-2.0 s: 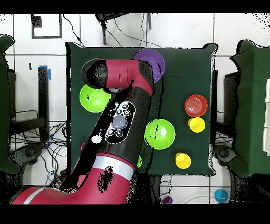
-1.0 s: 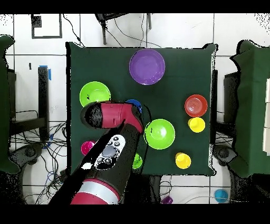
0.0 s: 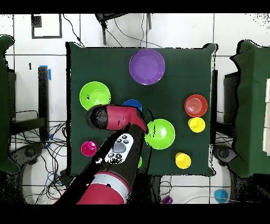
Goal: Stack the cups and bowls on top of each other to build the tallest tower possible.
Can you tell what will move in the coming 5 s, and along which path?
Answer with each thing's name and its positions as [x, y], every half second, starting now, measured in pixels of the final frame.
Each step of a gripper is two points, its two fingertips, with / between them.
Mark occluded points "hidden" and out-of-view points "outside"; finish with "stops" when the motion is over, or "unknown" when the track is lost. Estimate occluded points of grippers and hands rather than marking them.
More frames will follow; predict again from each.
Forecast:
gripper: [124, 110]/[132, 112] [125, 109]/[132, 111] [124, 108]/[132, 110] [123, 107]/[131, 109] [121, 106]/[128, 108] [119, 97]/[126, 99] [119, 88]/[127, 90] [121, 89]/[128, 91] [123, 89]/[130, 91] [123, 86]/[130, 88] [125, 88]/[133, 90]

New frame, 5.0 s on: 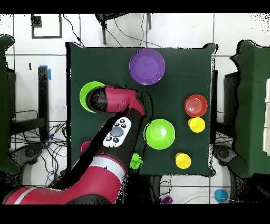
blue cup: hidden hidden hidden hidden [132, 109] [132, 109] [132, 109] [132, 109] [135, 112] [137, 114] [139, 109]
gripper: [125, 89]/[133, 91] [129, 96]/[136, 98] [130, 101]/[137, 104] [130, 104]/[137, 106] [126, 106]/[133, 108] [120, 109]/[127, 111] [119, 109]/[127, 112] [123, 111]/[130, 114] [129, 110]/[129, 110] [129, 110]/[129, 110] [133, 104]/[133, 104]

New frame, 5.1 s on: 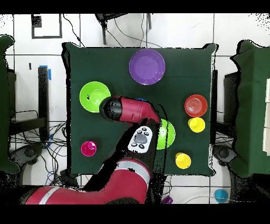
blue cup: [139, 108] hidden [164, 60] [157, 57] [149, 57] [143, 57] [146, 53] [151, 52] [157, 53] hidden hidden
gripper: [133, 103]/[133, 103] [142, 87]/[142, 87] [155, 59]/[155, 59] [150, 50]/[150, 50] [136, 56]/[136, 56] [133, 55]/[133, 55] [136, 51]/[136, 51] [141, 51]/[141, 51] [148, 52]/[148, 52] [147, 52]/[147, 52] [142, 54]/[142, 54]

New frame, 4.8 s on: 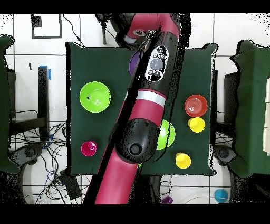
gripper: [144, 53]/[144, 53] [140, 55]/[140, 55] [140, 55]/[140, 55] [142, 58]/[142, 58] [142, 58]/[142, 58] [140, 55]/[140, 55] [141, 54]/[141, 54] [146, 59]/[146, 59] [149, 70]/[149, 70] [149, 74]/[149, 74] [147, 73]/[147, 73]

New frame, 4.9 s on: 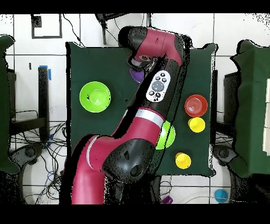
gripper: [148, 73]/[148, 73] [143, 74]/[143, 74] [140, 76]/[140, 76] [139, 75]/[139, 75] [138, 75]/[138, 75] [140, 71]/[140, 71] [141, 71]/[141, 71] [142, 72]/[142, 72] [146, 71]/[146, 71] stops

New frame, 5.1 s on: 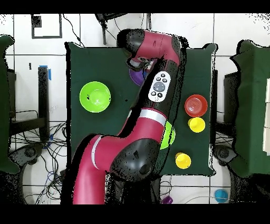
blue cup: [153, 72] [152, 73] [151, 73] [150, 73] [149, 73] [148, 73] [148, 71] [147, 70] [147, 69] [146, 68] hidden
gripper: [146, 70]/[146, 70] [144, 70]/[144, 70] [144, 70]/[144, 70] [143, 70]/[143, 70] [140, 70]/[143, 71] [138, 69]/[145, 72] [137, 65]/[144, 68] [136, 61]/[143, 64] [134, 58]/[142, 61] [128, 55]/[136, 58] [116, 50]/[124, 53]

